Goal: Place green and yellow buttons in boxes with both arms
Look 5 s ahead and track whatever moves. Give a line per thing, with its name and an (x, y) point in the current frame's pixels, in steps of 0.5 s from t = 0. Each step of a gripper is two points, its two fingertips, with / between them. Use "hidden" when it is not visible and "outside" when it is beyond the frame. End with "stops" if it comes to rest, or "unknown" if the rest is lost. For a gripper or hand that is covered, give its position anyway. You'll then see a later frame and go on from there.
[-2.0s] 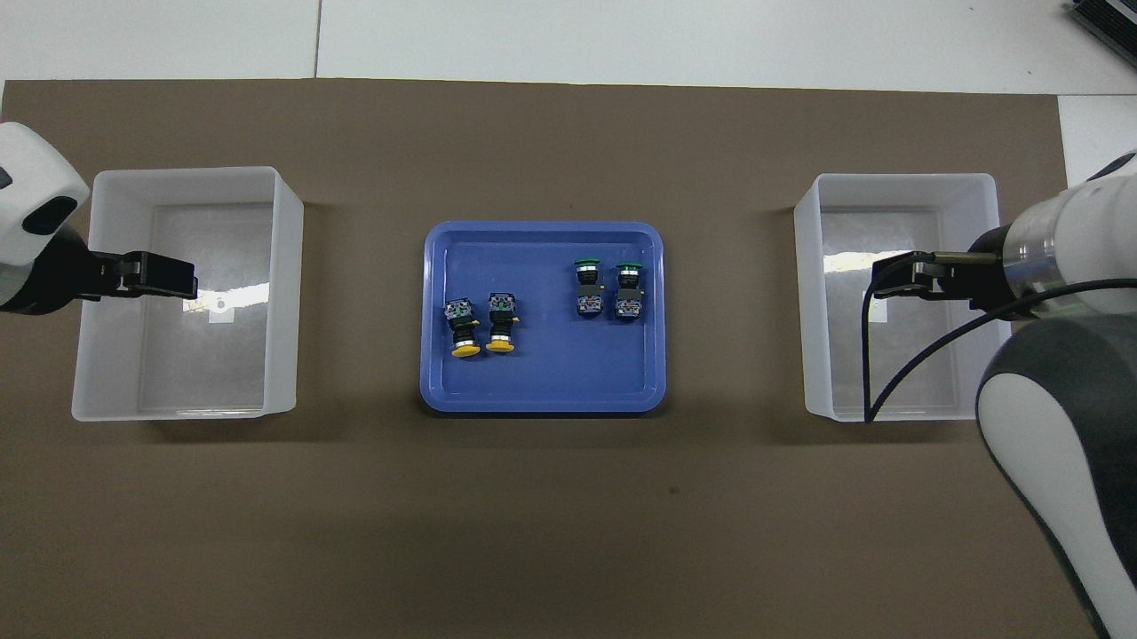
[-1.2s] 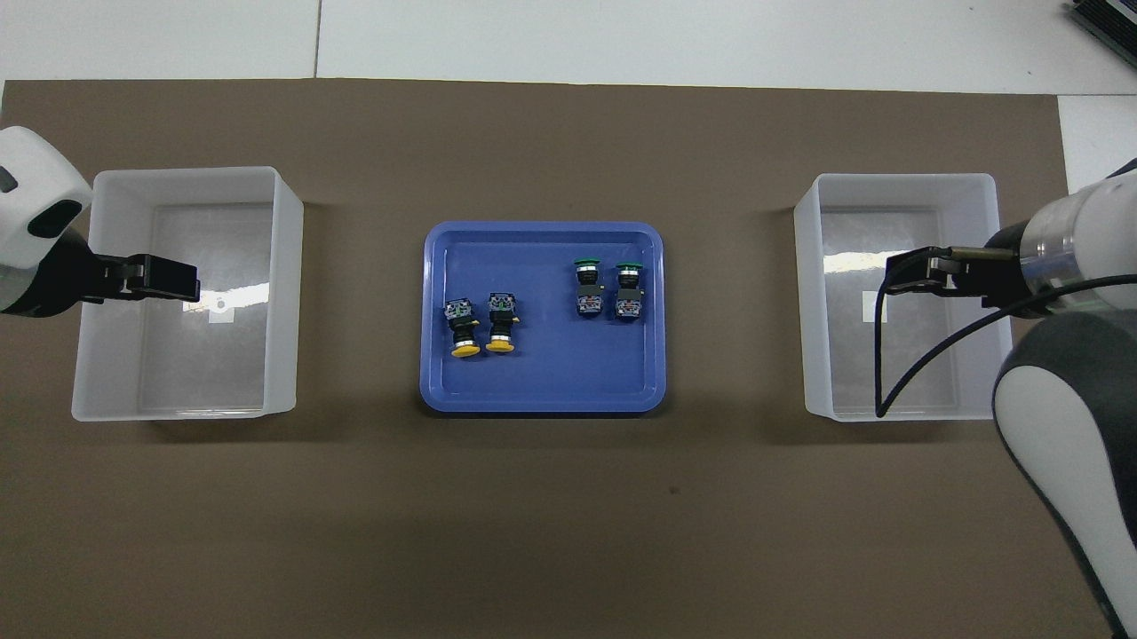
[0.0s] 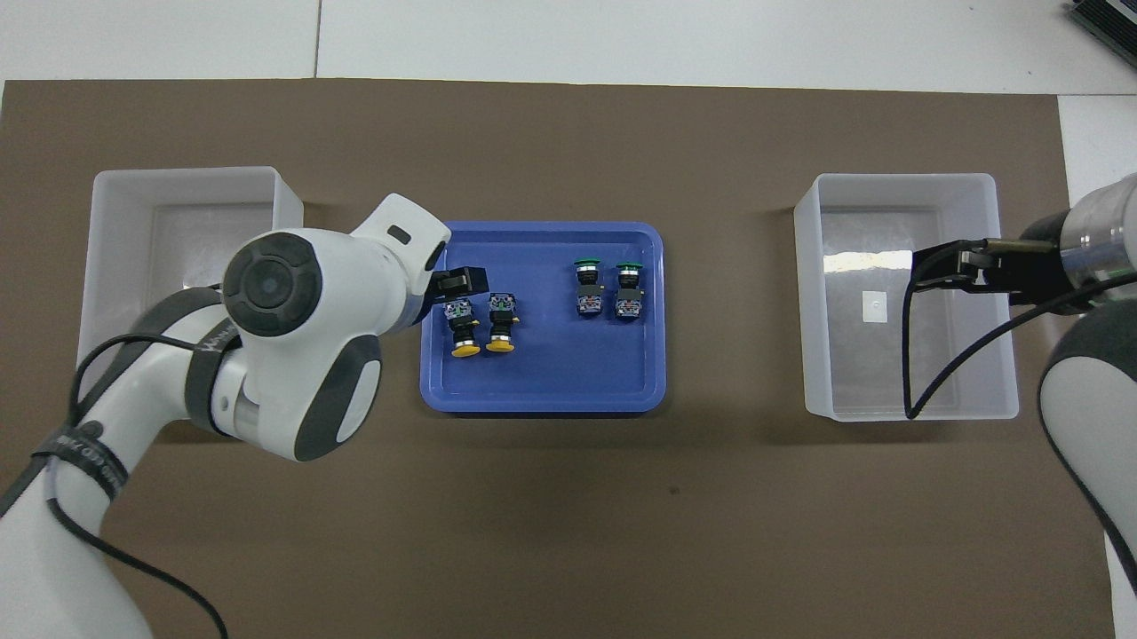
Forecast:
yellow push button: (501, 323) (501, 323) (501, 323) (501, 323) (505, 324) (506, 313) (420, 257) (240, 254) (179, 287) (197, 301) (227, 299)
robot's left gripper: (470, 282)/(404, 296) (526, 286)/(464, 300) (533, 280)/(474, 293) (535, 292)/(482, 303) (526, 297)/(499, 302) (523, 286)/(496, 291) (441, 224)/(410, 233) (274, 221)/(238, 225) (184, 259)/(152, 262) (217, 276)/(188, 280) (254, 273)/(228, 278)
robot's right gripper: (1013, 293)/(920, 281) (1011, 293)/(918, 281) (1011, 293)/(918, 281) (1011, 293)/(918, 281) (1010, 294)/(917, 281) (981, 279)/(891, 270) (880, 267)/(798, 260) (740, 263)/(670, 254) (686, 263)/(620, 256) (653, 280)/(612, 279) (646, 287)/(610, 287)

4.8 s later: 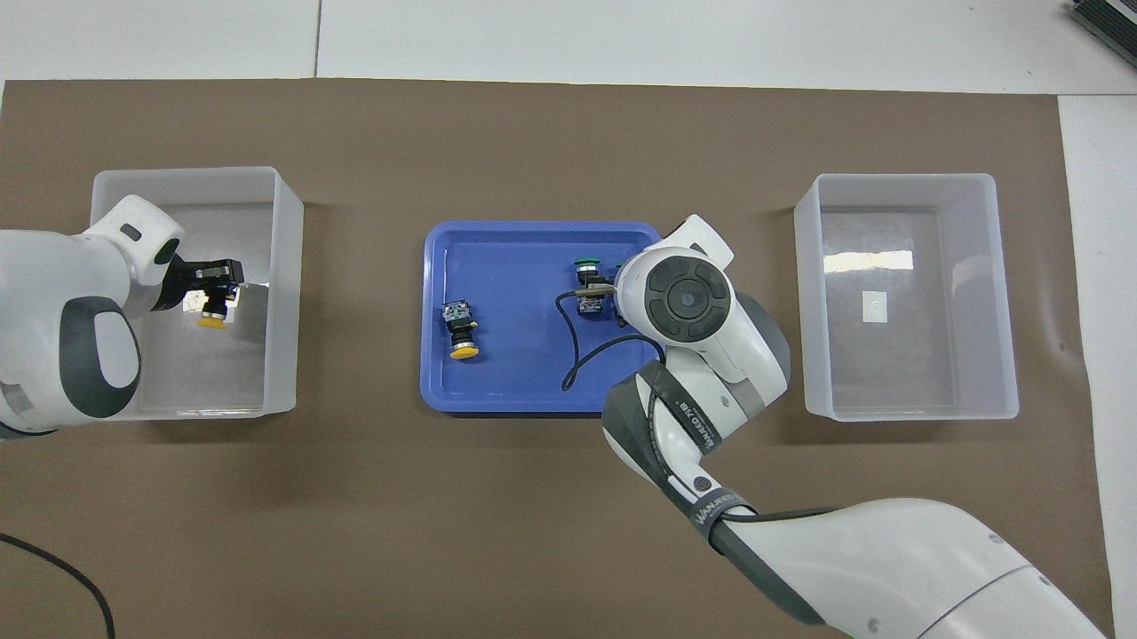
yellow push button: (215, 300) (240, 298) (240, 298) (240, 298) hidden (240, 298) (240, 298) (240, 298) (240, 298) hidden hidden
yellow push button: (462, 328) (462, 328) (462, 328) (462, 328) (462, 328) (462, 328) (462, 328) (466, 333) (466, 332) (436, 298) (376, 254)
green push button: (629, 291) hidden (634, 270) (794, 226) (906, 232) (903, 233) (880, 238) (876, 240) hidden hidden (876, 240)
robot's left gripper: (235, 272)/(207, 277) (256, 272)/(229, 276) (241, 249)/(203, 256) (254, 228)/(223, 235) (381, 254)/(351, 263) (449, 291)/(417, 303) (469, 312)/(439, 323) (480, 323)/(450, 334) (477, 332)/(456, 339) (469, 314)/(449, 322) (387, 248)/(366, 259)
robot's right gripper: (652, 285)/(615, 284) (639, 294)/(607, 294) (652, 273)/(623, 272) (808, 227)/(775, 225) (936, 238)/(902, 240) (922, 238)/(891, 241) (908, 233)/(873, 236) (932, 212)/(862, 218) (819, 219)/(749, 219) (710, 227)/(643, 225) (630, 254)/(567, 255)

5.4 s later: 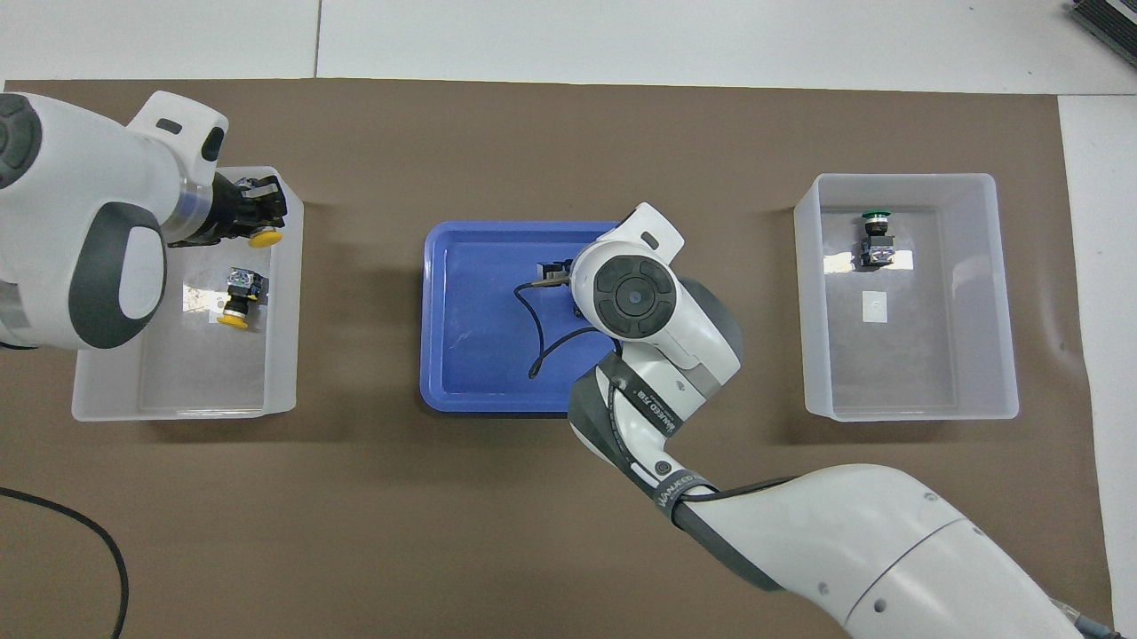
yellow push button: (259, 213) (162, 237) (154, 278) (172, 295) (182, 294) (192, 293) stops
green push button: hidden hidden (611, 265) (759, 217) (837, 233) (914, 250) stops
robot's left gripper: (275, 217)/(251, 227) (172, 244)/(148, 249) (170, 286)/(146, 288) (187, 301)/(164, 303) (191, 292)/(146, 296) (165, 267)/(122, 270) (165, 248)/(117, 250) (114, 251)/(58, 254) (90, 244)/(30, 247) (117, 240)/(57, 241) (139, 213)/(82, 215)
robot's right gripper: (623, 266)/(562, 268) (614, 280)/(572, 284) (624, 257)/(597, 258) (786, 211)/(754, 209) (919, 224)/(887, 225) (935, 246)/(905, 248) (927, 239)/(899, 241) (944, 235)/(895, 237) (968, 231)/(894, 233) (964, 253)/(881, 252) (962, 273)/(872, 277)

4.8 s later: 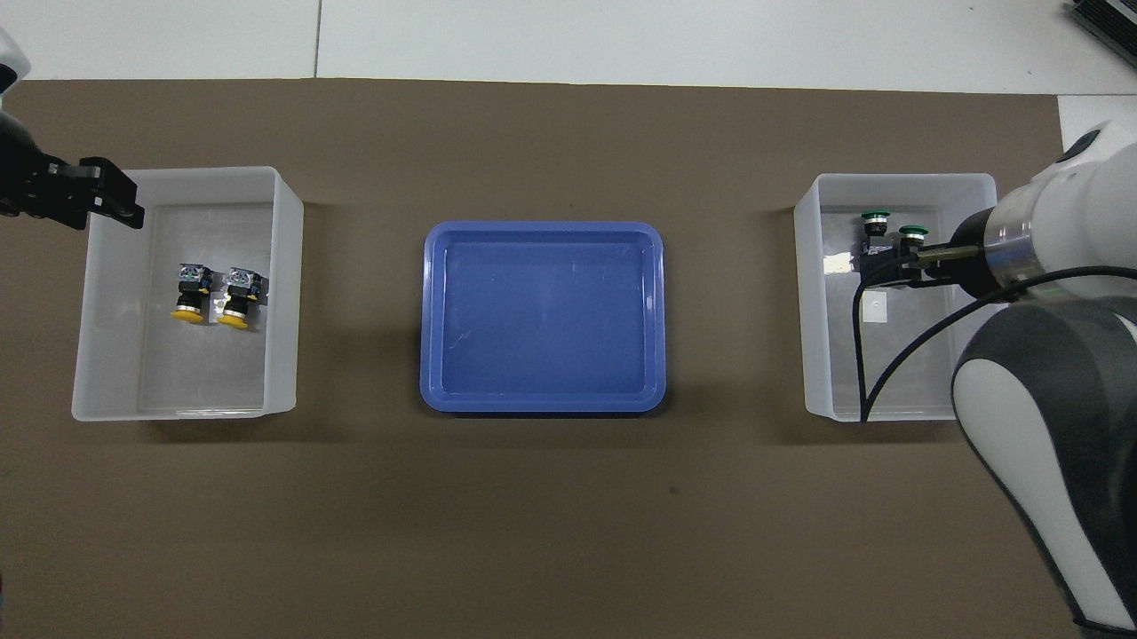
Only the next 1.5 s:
robot's left gripper: (133, 217)/(77, 218) (144, 208)/(55, 210) stops

